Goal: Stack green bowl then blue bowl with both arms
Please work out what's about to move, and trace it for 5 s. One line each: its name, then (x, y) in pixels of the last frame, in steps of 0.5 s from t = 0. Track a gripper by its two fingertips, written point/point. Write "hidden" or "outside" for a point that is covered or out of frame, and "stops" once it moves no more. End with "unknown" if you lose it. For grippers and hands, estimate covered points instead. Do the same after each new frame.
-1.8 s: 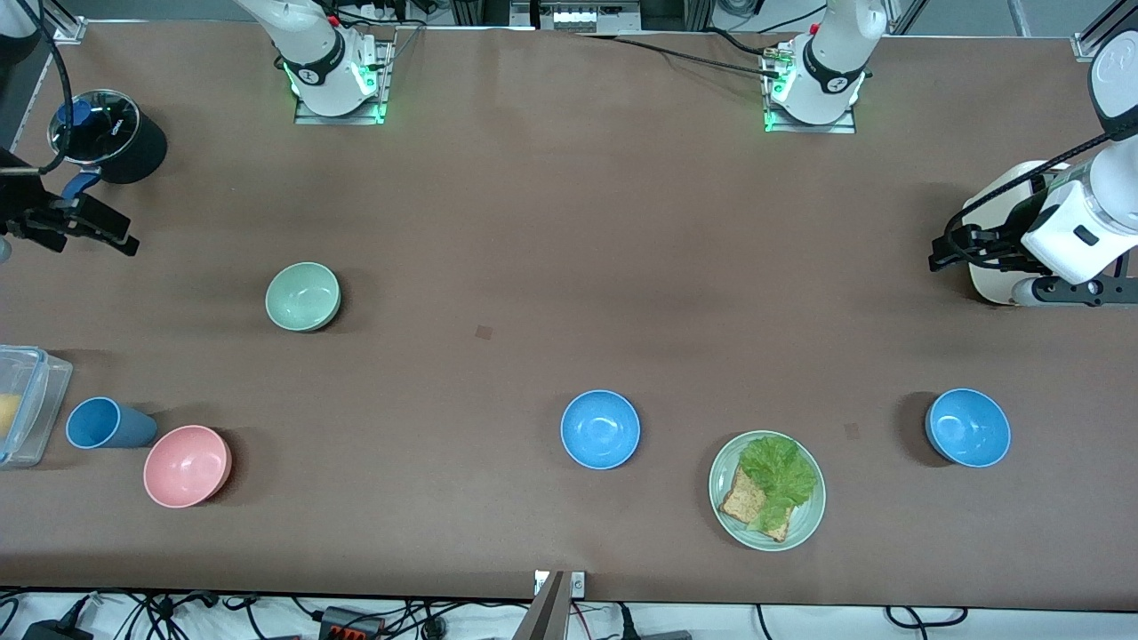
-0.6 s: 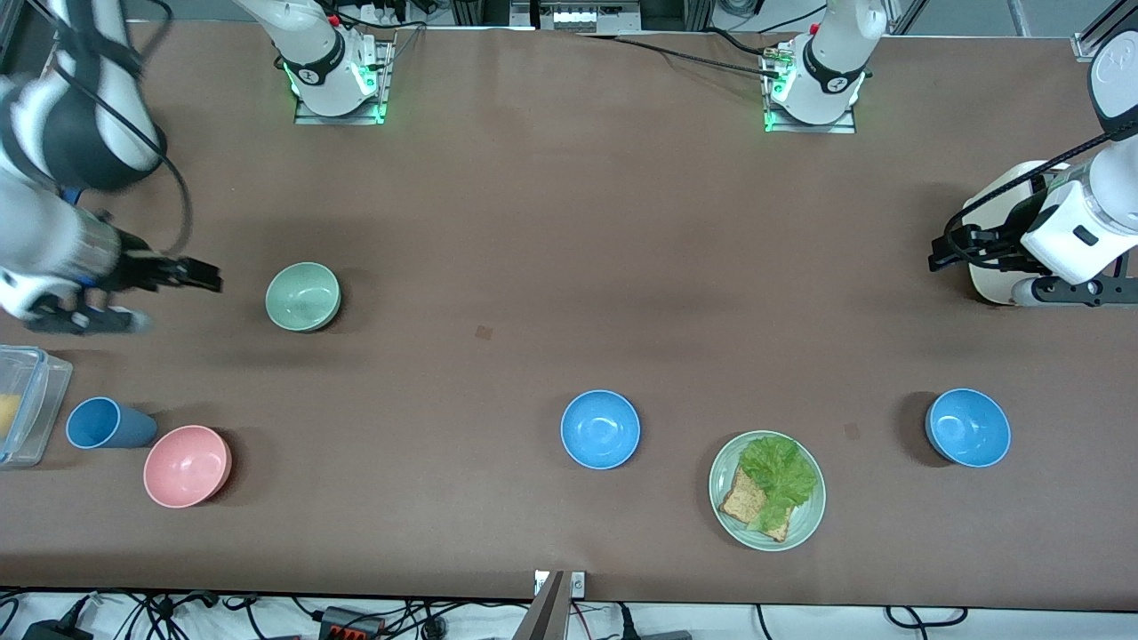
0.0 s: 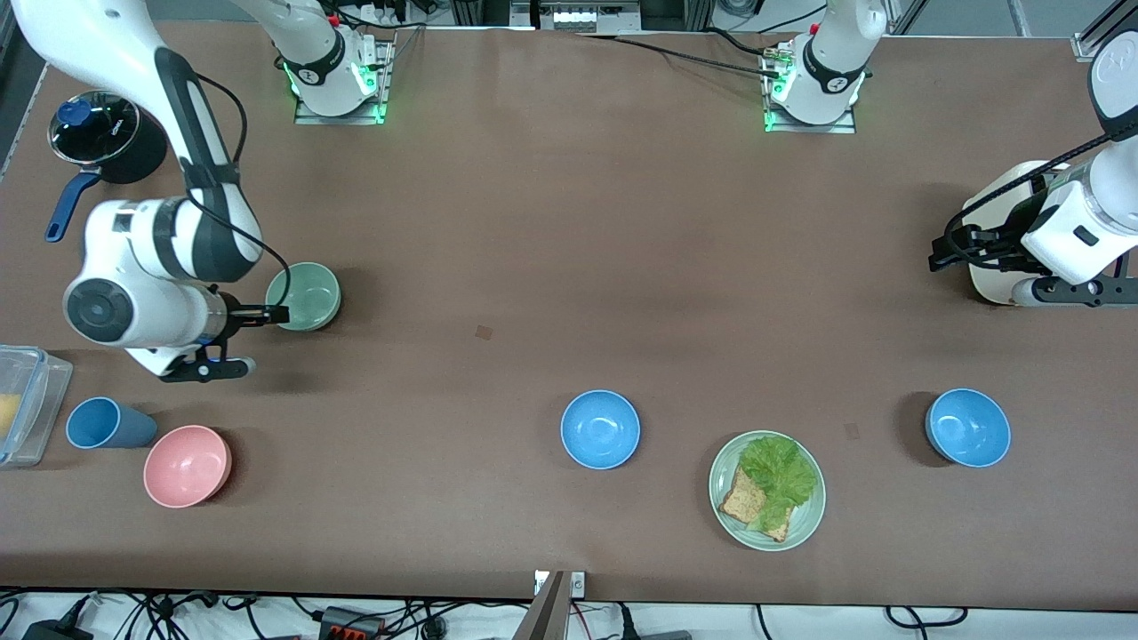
green bowl: (302, 297) (302, 297) (320, 297) (406, 291) (524, 272) (577, 255) stops
robot's left gripper: (933, 265)/(997, 266) (933, 266)/(997, 267) (935, 269)/(998, 269) (925, 287)/(985, 287) (971, 370)/(1024, 372) (978, 398)/(1027, 406) (980, 407)/(1029, 417) (969, 414)/(1014, 424) (965, 419)/(999, 427) (969, 423)/(990, 429) (985, 428)/(988, 428)
robot's right gripper: (228, 320)/(279, 317) (254, 299)/(297, 297) (272, 294)/(279, 294) (364, 300)/(366, 300) (503, 270)/(506, 270) (545, 248)/(550, 247) (488, 274)/(529, 278) (307, 326)/(364, 335) (179, 330)/(238, 348) (36, 310)/(107, 318) (35, 273)/(106, 281)

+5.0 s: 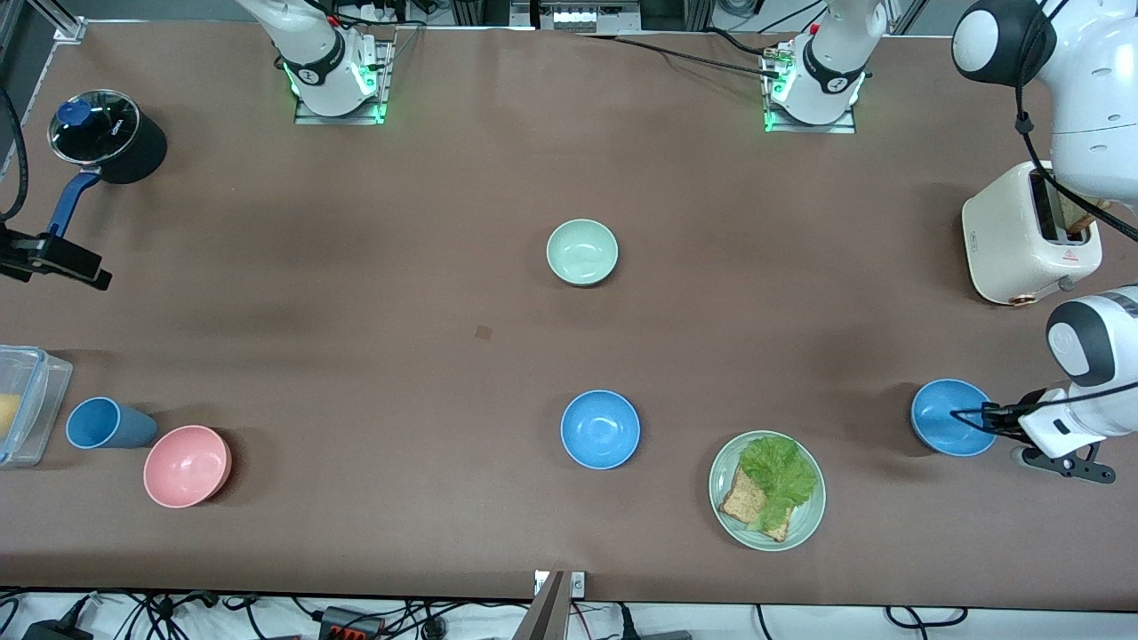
blue bowl: (953, 418) (930, 391) (906, 364) (784, 333) (677, 304) (640, 283) (603, 261) (586, 250) (586, 252) stops
robot's left gripper: (986, 428)/(989, 428) (964, 409)/(967, 410) (937, 370)/(939, 371) (824, 323)/(827, 323) (697, 291)/(699, 290) (631, 255)/(633, 254) (622, 249)/(624, 248) (614, 239)/(617, 239) (619, 246)/(621, 245) (618, 248)/(622, 247) (616, 264)/(637, 256)
robot's right gripper: (34, 274)/(105, 282) (65, 244)/(132, 251) (69, 229)/(136, 236) (71, 228)/(138, 234) (67, 229)/(134, 234) stops

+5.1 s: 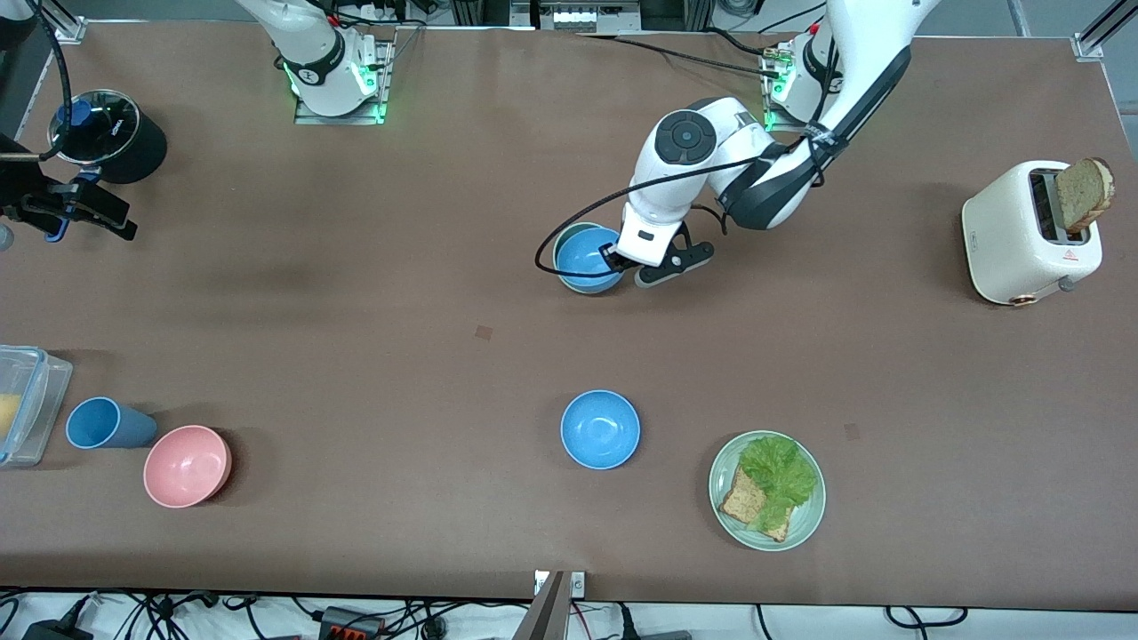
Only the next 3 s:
robot's left gripper: (619, 267)/(639, 258) (648, 285)/(669, 278) (690, 306)/(715, 301) (784, 331)/(836, 334) (910, 330)/(973, 339) (937, 278)/(1005, 287) (934, 273)/(1002, 282)

